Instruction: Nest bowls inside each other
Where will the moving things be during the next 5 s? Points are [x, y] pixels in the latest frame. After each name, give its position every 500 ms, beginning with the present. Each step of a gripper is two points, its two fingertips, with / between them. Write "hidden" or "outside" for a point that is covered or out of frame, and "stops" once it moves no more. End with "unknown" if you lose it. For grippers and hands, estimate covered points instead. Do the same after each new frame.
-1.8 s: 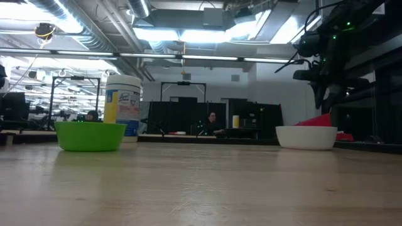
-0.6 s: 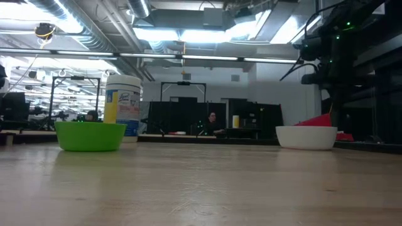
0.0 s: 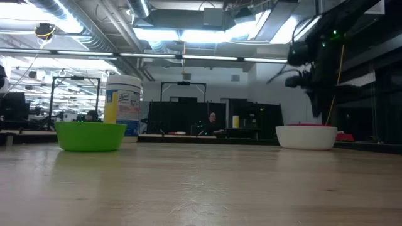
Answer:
robot's left gripper: outside outside [134, 59]/[136, 51] [105, 91]/[109, 82] [98, 115]/[103, 109] [104, 128]/[109, 121] [106, 147]/[109, 144] [159, 45]/[159, 45] outside outside outside
robot's right gripper: [315, 117]/[315, 117] [248, 0]/[248, 3] outside outside outside outside outside outside outside outside outside

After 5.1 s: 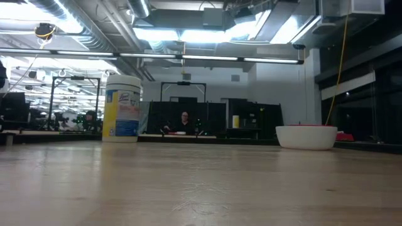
green bowl: hidden hidden hidden hidden hidden hidden [263, 104] [280, 101] [299, 107] [306, 116] [308, 118]
robot's left gripper: outside outside outside outside outside outside [172, 3]/outside [174, 14]/[173, 4] [174, 11]/[172, 1] stops
robot's right gripper: outside outside outside outside outside outside [215, 61]/[215, 61] [272, 103]/[272, 103] [283, 99]/[283, 99] [292, 119]/[292, 119] [294, 119]/[294, 119]

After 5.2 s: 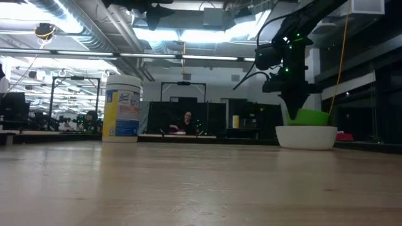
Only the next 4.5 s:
green bowl: [308, 119] [306, 125] [305, 131] stops
robot's left gripper: [174, 11]/[172, 1] [174, 11]/[172, 1] [174, 11]/[172, 1] outside outside outside outside outside outside [138, 29]/[137, 22]
robot's right gripper: [293, 119]/[293, 119] [287, 119]/[291, 119] [286, 119]/[294, 119] [226, 25]/[228, 33] outside outside outside outside outside [335, 11]/[327, 19]

